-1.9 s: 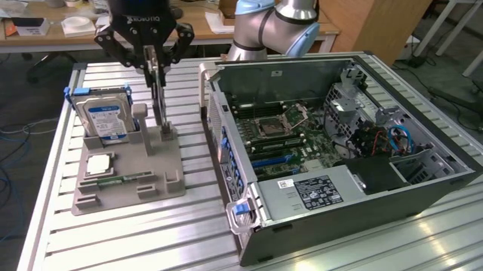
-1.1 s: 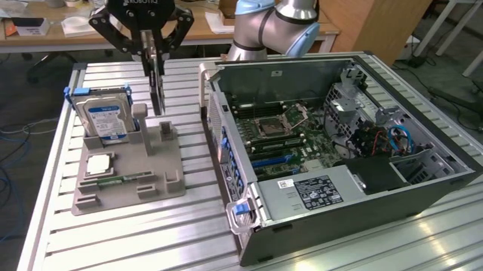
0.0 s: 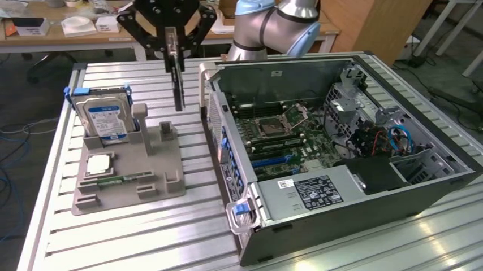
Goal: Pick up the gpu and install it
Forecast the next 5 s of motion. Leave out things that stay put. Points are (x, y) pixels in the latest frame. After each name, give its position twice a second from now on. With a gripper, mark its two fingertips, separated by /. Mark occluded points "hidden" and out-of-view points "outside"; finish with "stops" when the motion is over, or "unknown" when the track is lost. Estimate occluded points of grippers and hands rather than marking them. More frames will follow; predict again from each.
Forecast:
graphics card: (176, 73) (186, 72) (193, 71) (199, 71) (210, 70) (222, 70) (233, 69) (244, 68) (256, 67) (266, 66) (275, 65)
gripper: (181, 71)/(171, 72) (191, 70)/(180, 71) (196, 70)/(186, 70) (202, 69)/(192, 70) (211, 68)/(201, 69) (223, 67)/(214, 68) (235, 66)/(226, 67) (247, 66)/(238, 66) (258, 65)/(250, 65) (269, 64)/(261, 64) (276, 64)/(268, 64)

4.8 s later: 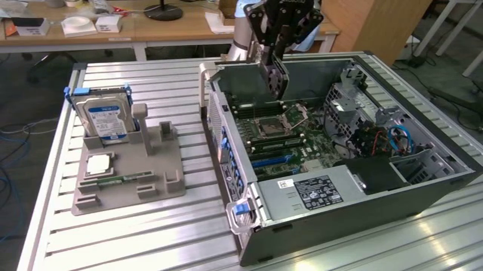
graphics card: (272, 66) (279, 65) (285, 64) (291, 64) (295, 63) (298, 63) (301, 62) (307, 62) (311, 61) stops
gripper: (275, 64)/(267, 64) (280, 63)/(272, 64) (288, 63)/(280, 63) (294, 62)/(287, 63) (297, 62)/(290, 63) (300, 62)/(292, 63) (305, 62)/(297, 62) (310, 61)/(302, 62) (314, 61)/(306, 62) stops

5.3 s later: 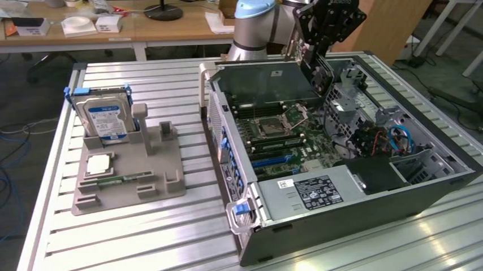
graphics card: (314, 61) (313, 61) (312, 61) (311, 61) (310, 61) (309, 61) (308, 61) stops

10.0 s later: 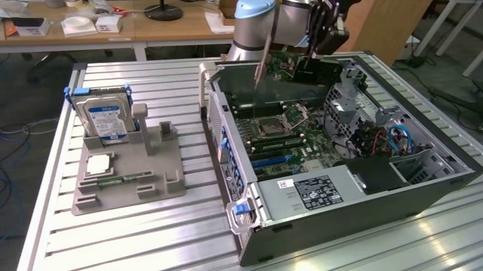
graphics card: (300, 68) (302, 69) (303, 70) (304, 72) (305, 73) (305, 75) (305, 76) (303, 77) (304, 79) (305, 81) (306, 84)
gripper: (307, 64)/(309, 69) (308, 65)/(311, 70) (310, 66)/(313, 71) (311, 67)/(315, 72) (311, 68)/(315, 73) (312, 70)/(315, 75) (311, 71)/(314, 76) (310, 73)/(314, 78) (311, 74)/(314, 80) stops

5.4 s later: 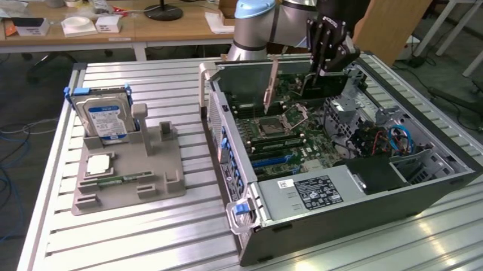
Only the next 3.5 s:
graphics card: (306, 86) (307, 87) (307, 89) (303, 92) (301, 96) (299, 100) (297, 104) (296, 108)
gripper: (313, 80)/(317, 85) (314, 82)/(318, 87) (315, 84)/(319, 89) (311, 86)/(315, 92) (307, 91)/(310, 96) (305, 94)/(309, 100) (304, 98)/(308, 103) (302, 101)/(306, 106)

